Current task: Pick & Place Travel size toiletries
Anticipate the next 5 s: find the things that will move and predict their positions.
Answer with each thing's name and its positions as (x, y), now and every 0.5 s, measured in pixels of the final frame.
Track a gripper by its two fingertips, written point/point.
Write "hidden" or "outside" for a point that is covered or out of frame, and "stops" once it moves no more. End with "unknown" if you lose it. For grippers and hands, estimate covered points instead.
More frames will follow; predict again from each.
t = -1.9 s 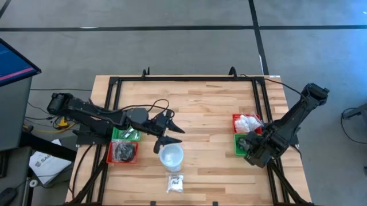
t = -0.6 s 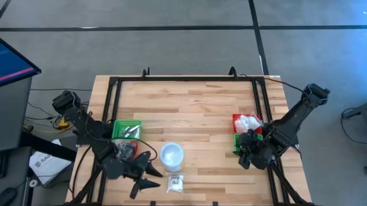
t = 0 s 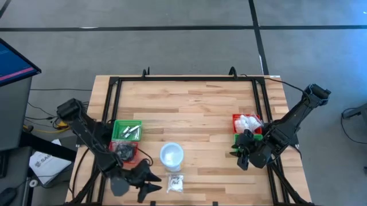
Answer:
small white toiletry packet: (175, 183) (175, 183) (175, 183) (175, 183) (175, 183) (175, 183) (176, 184) (177, 187) (178, 179) (177, 176) (175, 160)
robot's left gripper: (161, 181)/(162, 188) (163, 182)/(165, 188) (165, 179)/(167, 184) (164, 177)/(167, 181) (165, 173)/(169, 177) (166, 172)/(169, 175) (169, 174)/(169, 175) (169, 177)/(169, 177) (170, 178)/(170, 178) (169, 177)/(169, 177) (166, 159)/(166, 159)
robot's right gripper: (230, 153)/(231, 148) (229, 155)/(229, 150) (228, 156)/(229, 151) (228, 156)/(229, 151) (228, 156)/(229, 151) (228, 156)/(229, 151) (228, 156)/(229, 151) (228, 156)/(229, 151) (228, 156)/(229, 151) (228, 156)/(229, 151) (221, 158)/(221, 152)

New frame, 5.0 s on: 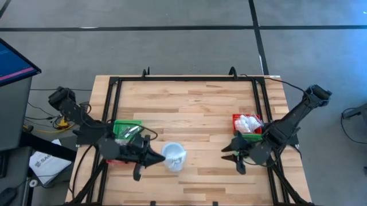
small white toiletry packet: (175, 160) (182, 145) (185, 142) (188, 141) (189, 141) (195, 137) (217, 132) (235, 130) (241, 126) stops
robot's left gripper: (166, 159)/(166, 159) (173, 146)/(173, 146) (178, 140)/(178, 140) (181, 140)/(181, 140) (181, 140)/(181, 140) (182, 136)/(182, 137) stops
robot's right gripper: (221, 158)/(221, 152) (208, 142)/(208, 136) (201, 135)/(201, 129) (193, 135)/(193, 129) (194, 138)/(194, 137) (200, 135)/(199, 135) (220, 129)/(220, 129) (237, 128)/(237, 128) (244, 124)/(244, 124) (245, 119)/(245, 119) (243, 122)/(243, 122)

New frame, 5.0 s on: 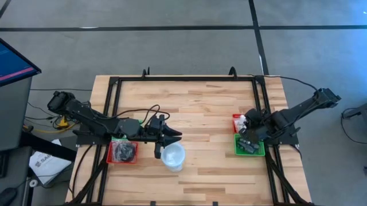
robot's left gripper: (182, 134)/(182, 138) (182, 134)/(182, 138) (182, 133)/(182, 136) (183, 130)/(183, 135) (182, 128)/(183, 137) (182, 124)/(184, 132) (172, 123)/(173, 131) (162, 116)/(164, 124) stops
robot's right gripper: (243, 122)/(243, 122) (244, 121)/(244, 120) (242, 122)/(243, 122) (242, 124)/(244, 122) (240, 126)/(246, 119) (239, 125)/(245, 118) (236, 129)/(240, 120) (242, 124)/(246, 114) (239, 139)/(242, 128) (219, 152)/(220, 140) (227, 129)/(227, 118)

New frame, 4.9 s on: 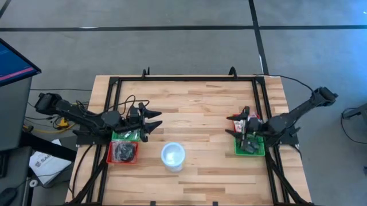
robot's left gripper: (162, 113)/(163, 121) (161, 112)/(163, 120) (150, 112)/(151, 119) (149, 110)/(150, 118) (151, 110)/(151, 117) (150, 107)/(149, 114) (149, 107)/(148, 113) (151, 113)/(150, 120) (147, 111)/(147, 117) stops
robot's right gripper: (224, 131)/(225, 120) (232, 122)/(234, 112) (236, 120)/(237, 110) (235, 120)/(237, 110) (232, 121)/(235, 111) (232, 125)/(233, 114) (231, 116)/(232, 107) stops

